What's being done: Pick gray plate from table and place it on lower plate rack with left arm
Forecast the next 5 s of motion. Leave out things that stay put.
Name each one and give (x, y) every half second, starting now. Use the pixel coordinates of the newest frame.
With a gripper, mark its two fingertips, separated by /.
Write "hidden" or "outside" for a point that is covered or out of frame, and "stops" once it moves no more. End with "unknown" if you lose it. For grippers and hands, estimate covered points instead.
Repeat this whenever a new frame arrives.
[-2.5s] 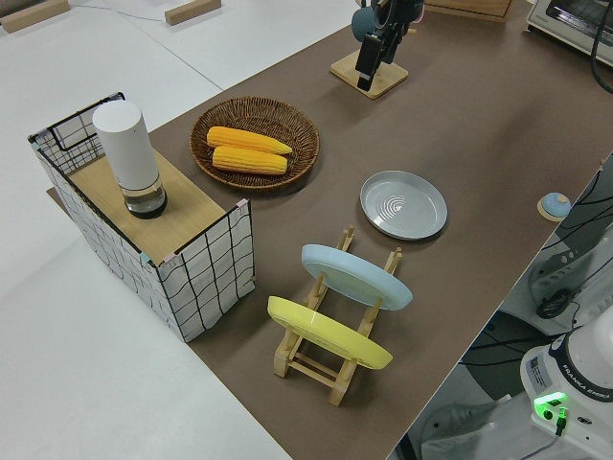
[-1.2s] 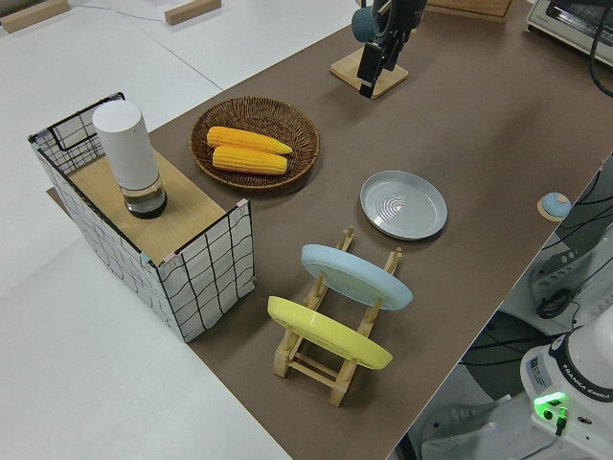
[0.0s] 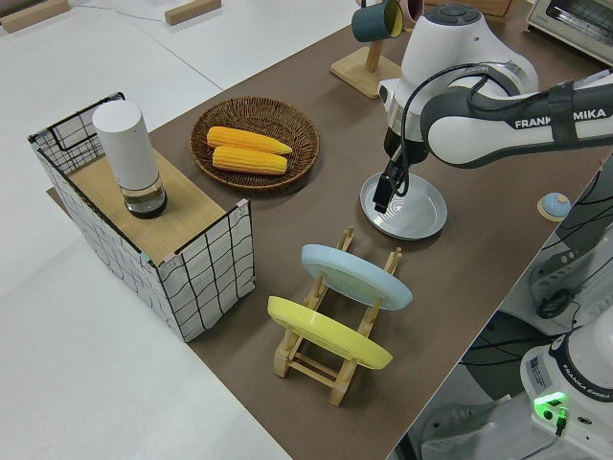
gray plate: (403, 205) (403, 205) (403, 205) (401, 200) (398, 190) (395, 181) (402, 158) (411, 132) (406, 148) (398, 176) (389, 203)
black robot gripper: (379, 211)/(400, 183) (383, 235)/(402, 206) (384, 239)/(398, 219) (384, 231)/(393, 217) (383, 216)/(389, 206) (381, 201)/(385, 196) (388, 173)/(391, 169) (397, 142)/(400, 138) (395, 150)/(398, 145) (390, 167)/(393, 162) (386, 185)/(389, 180)

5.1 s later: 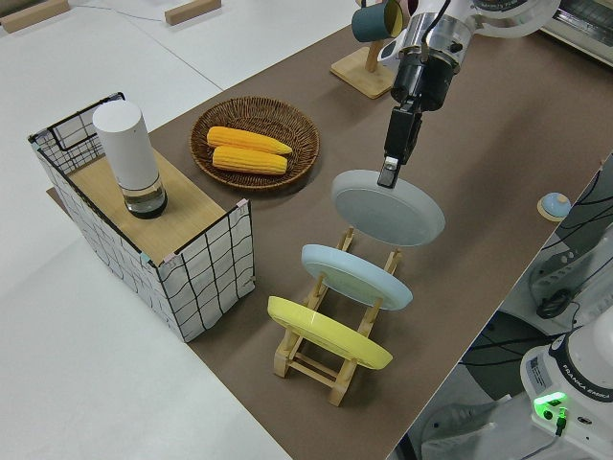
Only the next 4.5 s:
gray plate: (388, 207) (383, 217) (378, 220) (372, 223) (371, 226) (374, 231) (377, 235) stops
black robot gripper: (385, 187)/(388, 182) (384, 199)/(387, 194) (381, 203)/(384, 199) (378, 208)/(382, 203) (378, 201)/(383, 196) (380, 184)/(388, 179) (382, 167)/(393, 163) (382, 140)/(397, 130) (381, 110)/(400, 91) (380, 80)/(404, 52)

